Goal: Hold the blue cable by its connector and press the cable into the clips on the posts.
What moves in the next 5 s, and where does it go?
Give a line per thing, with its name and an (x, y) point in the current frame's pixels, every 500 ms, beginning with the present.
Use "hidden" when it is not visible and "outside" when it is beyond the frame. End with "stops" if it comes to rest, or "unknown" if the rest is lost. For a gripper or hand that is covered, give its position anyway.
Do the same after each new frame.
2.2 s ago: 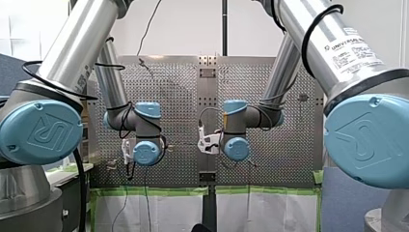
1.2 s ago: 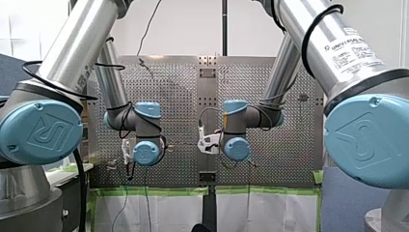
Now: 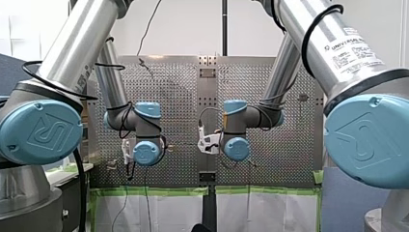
blue cable with connector: (146, 187) (146, 187) (145, 188) (144, 189) (140, 190) (133, 194) (129, 193) (133, 186) (142, 174) (146, 160) (141, 153)
robot's left gripper: (161, 141) (161, 141) (161, 141) (159, 150) (157, 149) (148, 154) (148, 147) (149, 135) (154, 114) (151, 91) (144, 69)
robot's right gripper: (218, 138) (218, 138) (218, 138) (218, 138) (216, 139) (198, 154) (181, 158) (192, 143) (199, 122) (192, 92) (190, 76)

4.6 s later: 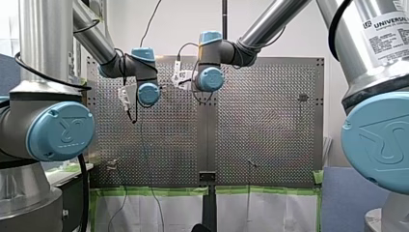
blue cable with connector: (146, 157) (140, 152) (137, 148) (135, 145) (134, 144) (131, 144) (127, 145) (129, 145) (134, 146) (136, 146) (138, 146)
robot's left gripper: (150, 86) (143, 68) (137, 67) (136, 67) (134, 64) (129, 62) (122, 61) (123, 63) (125, 68) (124, 65) (127, 61)
robot's right gripper: (191, 85) (189, 77) (184, 69) (183, 58) (190, 58) (190, 58) (191, 58) (192, 59) (194, 64) (195, 68) (199, 68)

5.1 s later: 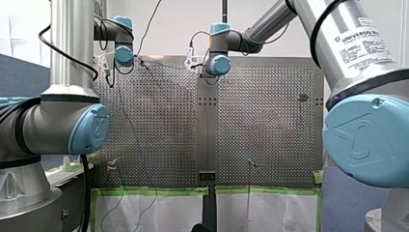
blue cable with connector: (139, 145) (139, 145) (141, 145) (143, 145) (145, 145) stops
robot's left gripper: (127, 60) (127, 61) (130, 69) (129, 70) (126, 73) (129, 72) (131, 64) (140, 58) (149, 60) (151, 62) (153, 64)
robot's right gripper: (200, 68) (202, 67) (201, 72) (201, 72) (201, 72) (201, 72) (202, 73) (204, 74) stops

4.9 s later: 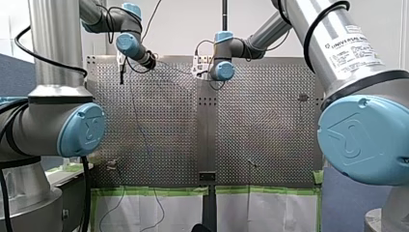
robot's left gripper: (153, 63) (157, 67) (162, 69) (159, 67) (157, 65) (157, 61) (157, 62) (156, 61) (155, 61) (155, 65) (158, 75)
robot's right gripper: (206, 75) (207, 75) (209, 75) (209, 75) (209, 75) (209, 75) (209, 76) (209, 76) (209, 75) (208, 78) (209, 91)

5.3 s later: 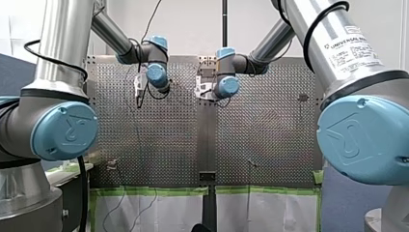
blue cable with connector: (139, 142) (129, 135) (130, 130) (131, 125) (134, 118) (138, 119) (142, 120) (146, 120) (150, 122) (153, 122) (157, 122)
robot's left gripper: (165, 88) (167, 99) (170, 113) (173, 128) (182, 135) (190, 139) (197, 148) (204, 156) (216, 168) (221, 170) (227, 171)
robot's right gripper: (209, 96) (213, 109) (216, 118) (225, 130) (233, 156) (245, 174) (255, 170) (265, 166) (271, 164) (275, 163) (281, 168)

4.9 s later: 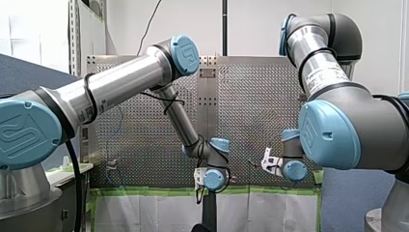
blue cable with connector: (156, 122) (160, 122) (163, 122) stops
robot's left gripper: (226, 174) (233, 170) (240, 163) (239, 160) (240, 166) (239, 163) (237, 167) (234, 166) (229, 163) (227, 163) (225, 162)
robot's right gripper: (280, 167) (286, 166) (294, 163) (296, 161) (296, 162) (296, 160) (296, 159) (294, 162) (295, 158) (290, 160) (288, 159)

